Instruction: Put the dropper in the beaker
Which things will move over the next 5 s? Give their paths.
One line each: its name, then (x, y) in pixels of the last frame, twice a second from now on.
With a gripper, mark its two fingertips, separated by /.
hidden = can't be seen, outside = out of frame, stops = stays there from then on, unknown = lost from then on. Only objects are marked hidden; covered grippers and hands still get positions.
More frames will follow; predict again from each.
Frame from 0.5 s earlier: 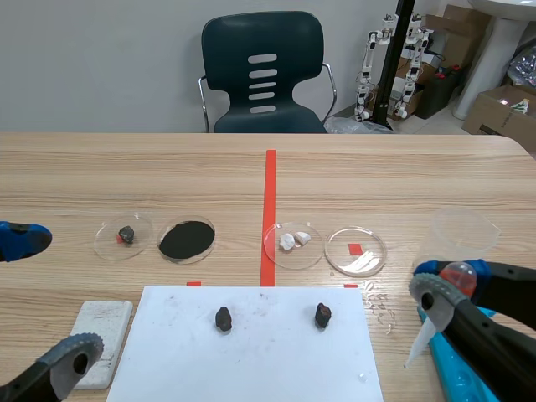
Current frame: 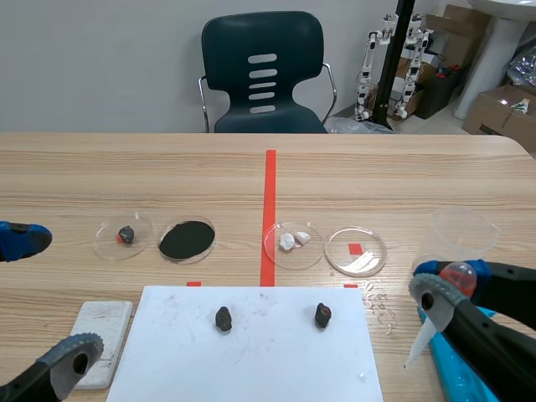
clear plastic dropper with red band: (438, 310) (469, 259) (500, 209) (521, 170) (501, 179) (475, 217) (457, 226) (441, 225) stops
right gripper: (416, 270)/(413, 284) outside outside outside (511, 145)/(495, 149) (489, 186)/(476, 189) (490, 187)/(452, 202) (497, 175)/(428, 205) (485, 194)/(415, 233) stops

